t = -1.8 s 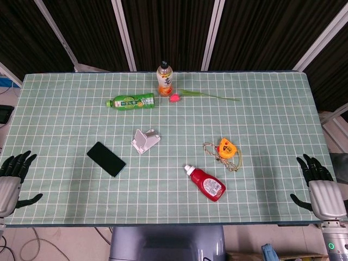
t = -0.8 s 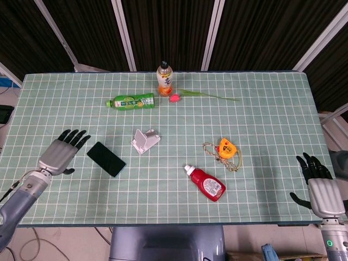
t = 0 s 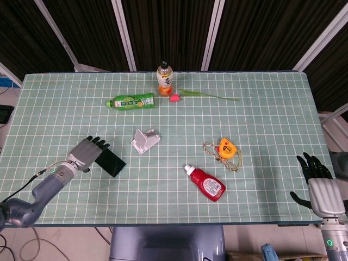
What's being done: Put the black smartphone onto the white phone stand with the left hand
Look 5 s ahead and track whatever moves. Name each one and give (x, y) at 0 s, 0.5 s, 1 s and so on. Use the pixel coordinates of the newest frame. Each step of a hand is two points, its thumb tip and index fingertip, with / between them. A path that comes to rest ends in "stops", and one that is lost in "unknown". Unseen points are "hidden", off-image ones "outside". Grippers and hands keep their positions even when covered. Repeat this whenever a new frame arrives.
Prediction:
black smartphone: (107, 159) (107, 159) (107, 159) (106, 160) (105, 162) (105, 163) (109, 157) (117, 147) (127, 139) (134, 135) (133, 134)
left hand: (89, 170)/(109, 145) (94, 172)/(114, 148) (97, 172)/(116, 148) (99, 171)/(117, 149) (99, 171)/(116, 151) (99, 171)/(114, 153) (105, 167)/(115, 147) (117, 158)/(119, 136) (130, 151)/(126, 130) (139, 147)/(132, 128) (139, 144)/(131, 127)

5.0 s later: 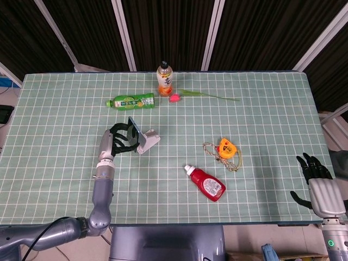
left hand: (139, 144)/(131, 127) (140, 144)/(132, 127) (141, 144)/(134, 128) (143, 145)/(134, 128) (143, 145)/(135, 128) (144, 145)/(136, 129) (143, 146)/(136, 129) (142, 146)/(133, 126) (140, 145)/(127, 120) (132, 149)/(119, 120) (98, 168)/(91, 130)

